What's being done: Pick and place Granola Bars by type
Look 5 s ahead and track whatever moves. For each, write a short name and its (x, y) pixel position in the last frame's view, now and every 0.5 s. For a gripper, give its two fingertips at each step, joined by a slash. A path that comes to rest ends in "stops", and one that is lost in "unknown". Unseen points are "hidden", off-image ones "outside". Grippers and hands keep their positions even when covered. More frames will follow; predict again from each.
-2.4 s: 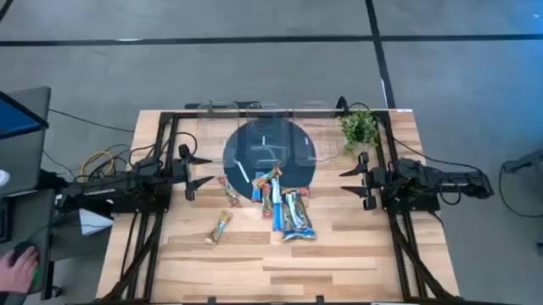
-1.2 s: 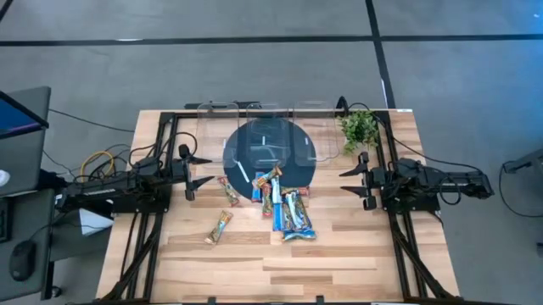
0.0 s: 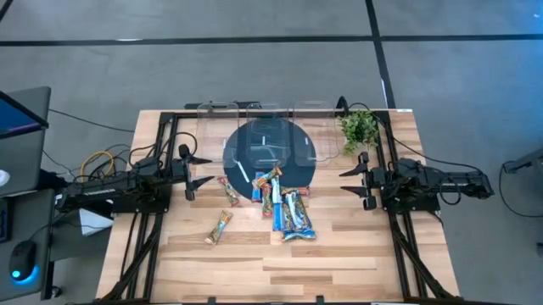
robot's left gripper: (213, 162)/(215, 176) (213, 162)/(215, 176) (213, 164)/(214, 176) (210, 159)/(208, 166) (208, 156)/(203, 158) (208, 150)/(206, 151) (209, 152)/(207, 152) (209, 174)/(202, 176) (217, 189)/(217, 197) (212, 213)/(217, 223) (214, 220)/(222, 229)
robot's right gripper: (340, 187)/(339, 176) (340, 187)/(339, 176) (340, 187)/(339, 176) (346, 176)/(343, 169) (358, 152)/(353, 150) (371, 146)/(364, 140) (329, 185)/(326, 178) (317, 192)/(316, 187) (313, 187)/(313, 182) (316, 191)/(316, 185) (319, 193)/(319, 187)

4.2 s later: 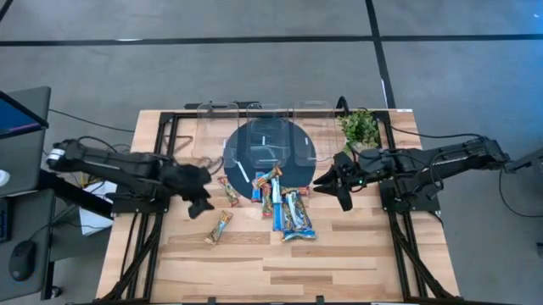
gold and blue granola bar: (219, 227) (219, 227) (219, 227) hidden hidden hidden hidden (266, 136) (268, 140) (269, 143) (269, 145)
robot's left gripper: (211, 199)/(214, 209) (213, 218)/(219, 228) (216, 221)/(224, 230) (213, 223)/(221, 231) (214, 225)/(216, 227) (229, 224)/(230, 226) (254, 161)/(256, 164) (263, 135)/(265, 137) (265, 138)/(267, 139) (266, 138)/(271, 144) (260, 141)/(262, 148)
robot's right gripper: (314, 189)/(314, 183) (318, 192)/(319, 186) (320, 193)/(320, 187) (320, 193)/(320, 187) (320, 192)/(320, 186) (319, 189)/(319, 183) (316, 183)/(316, 177) (310, 175)/(311, 169) (302, 178)/(304, 173) (305, 195)/(307, 189) (302, 213)/(306, 209)

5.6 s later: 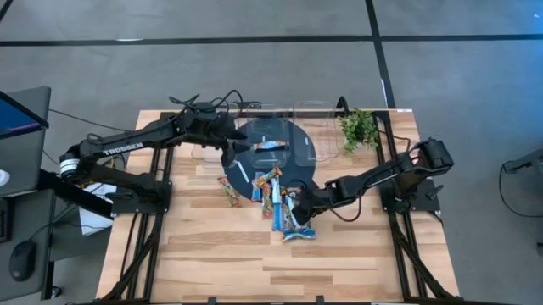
purple and brown granola bar: (301, 212) hidden hidden (315, 129) stops
robot's left gripper: (247, 138)/(250, 147) (247, 138)/(250, 147) (247, 140)/(250, 149) (247, 141)/(250, 150) (248, 146)/(251, 154) (235, 163)/(238, 172) (229, 178)/(226, 188) (231, 187)/(226, 196) stops
robot's right gripper: (299, 213)/(303, 210) (300, 214)/(303, 211) (292, 204)/(293, 204) (313, 137)/(313, 137) (317, 125)/(319, 124) (310, 127)/(317, 122) (313, 142)/(318, 132) (315, 161)/(317, 151) (315, 165)/(318, 156) stops

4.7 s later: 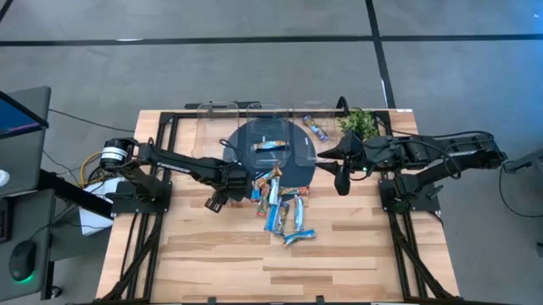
red and green granola bar: (229, 191) (229, 191) (229, 191) (235, 198) hidden (212, 126) (214, 136) (216, 148) stops
robot's left gripper: (233, 188)/(228, 196) (230, 187)/(225, 195) (224, 192)/(222, 196) (232, 209)/(231, 213) (244, 158)/(243, 163) (220, 126)/(220, 130) (208, 133)/(210, 138) (224, 142)/(227, 149) (232, 154)/(232, 163) (216, 152)/(218, 162) (211, 159)/(212, 169)
robot's right gripper: (316, 164)/(318, 156) (316, 164)/(317, 156) (316, 164)/(318, 156) (316, 164)/(318, 156) (316, 164)/(318, 156) (315, 167)/(317, 160) (308, 173)/(310, 166) (307, 188)/(309, 180) (301, 202)/(301, 196) (301, 211)/(305, 207) (297, 231)/(298, 224)

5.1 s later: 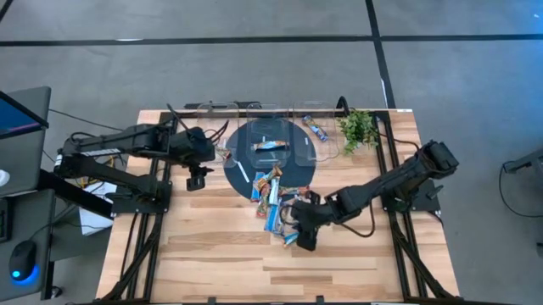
blue and gold granola bar: (299, 236) (299, 236) (299, 235) (297, 234) (290, 231) hidden hidden (258, 142) (255, 142) stops
robot's left gripper: (213, 160)/(214, 169) (215, 159)/(216, 169) (215, 159)/(216, 169) (216, 159)/(217, 168) (216, 158)/(217, 168) (211, 160)/(211, 170) (210, 161)/(211, 170) (220, 155)/(222, 164) (252, 167)/(254, 176) (256, 184)/(257, 193) (250, 184)/(256, 190)
robot's right gripper: (293, 228)/(294, 221) (296, 235)/(295, 228) (301, 241)/(301, 235) (297, 239)/(297, 237) (284, 232)/(284, 232) (263, 176)/(263, 176) (268, 127)/(268, 127) (268, 127)/(273, 123) (296, 143)/(299, 134) (332, 156)/(333, 146) (345, 161)/(347, 152)

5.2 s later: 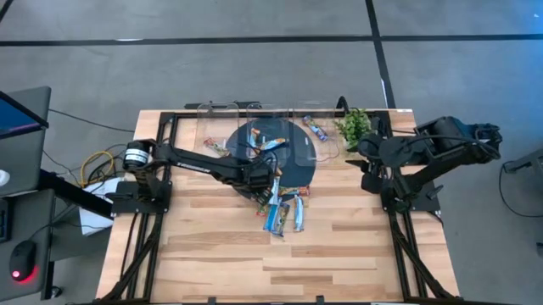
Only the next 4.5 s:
robot's left gripper: (253, 185)/(259, 190) (251, 191)/(257, 197) (234, 211)/(236, 215) (224, 225)/(224, 227) (231, 190)/(232, 192) (209, 139)/(210, 140) (203, 133)/(208, 137) (211, 138)/(215, 147) (205, 136)/(208, 146) (195, 140)/(199, 150)
robot's right gripper: (347, 162)/(348, 152) (348, 162)/(349, 152) (348, 162)/(349, 152) (347, 160)/(348, 150) (342, 161)/(344, 151) (328, 162)/(330, 152) (310, 168)/(312, 159) (294, 187)/(295, 179) (277, 220)/(275, 213) (280, 223)/(277, 217)

